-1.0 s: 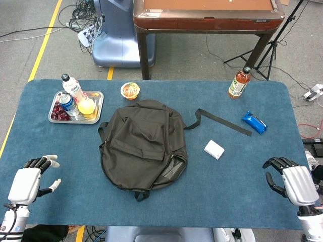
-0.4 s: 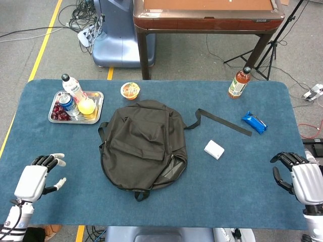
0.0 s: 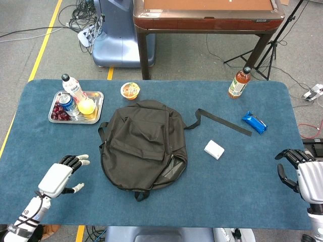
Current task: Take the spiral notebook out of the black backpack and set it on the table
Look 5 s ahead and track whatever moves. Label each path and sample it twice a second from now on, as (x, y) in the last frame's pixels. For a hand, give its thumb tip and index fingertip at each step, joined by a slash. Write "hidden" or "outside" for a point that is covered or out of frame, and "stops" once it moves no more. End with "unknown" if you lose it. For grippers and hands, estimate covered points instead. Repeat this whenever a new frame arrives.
left robot hand: (83, 185)/(89, 163) (106, 191)/(118, 165) (122, 189)/(132, 168) (125, 184)/(130, 173) (128, 169)/(131, 159) (129, 145)/(129, 138) (133, 138)/(132, 134) (132, 137)/(131, 132) (129, 134)/(127, 128) stops
right robot hand: (280, 165)/(276, 158) (280, 166)/(276, 159) (282, 167)/(278, 161) (285, 168)/(281, 162) (272, 172)/(267, 166) (235, 176)/(230, 172) (190, 185)/(185, 180) (164, 178)/(160, 172) (155, 168)/(151, 161) (151, 164)/(145, 158) (148, 162)/(142, 154)

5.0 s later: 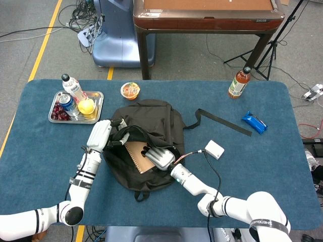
tan spiral notebook: (145, 150) (142, 147) (139, 143) (138, 142) (139, 142) (145, 146) (162, 150) (186, 143) (206, 118) (191, 120) (184, 141)
left robot hand: (128, 134)/(126, 129) (126, 133)/(124, 128) (125, 134)/(123, 128) (124, 133)/(122, 128) (122, 131)/(119, 126) (120, 132)/(118, 126) (118, 136)/(116, 129) (117, 141)/(115, 134) (117, 146)/(115, 140) (117, 148)/(116, 142) (115, 152)/(115, 146)
right robot hand: (148, 162)/(142, 154) (145, 159)/(139, 151) (143, 158)/(136, 150) (141, 157)/(135, 149) (142, 157)/(135, 150) (150, 160)/(144, 154) (172, 159)/(168, 153) (194, 146)/(189, 139) (206, 119)/(200, 112) (189, 124)/(185, 115) (188, 145)/(178, 111)

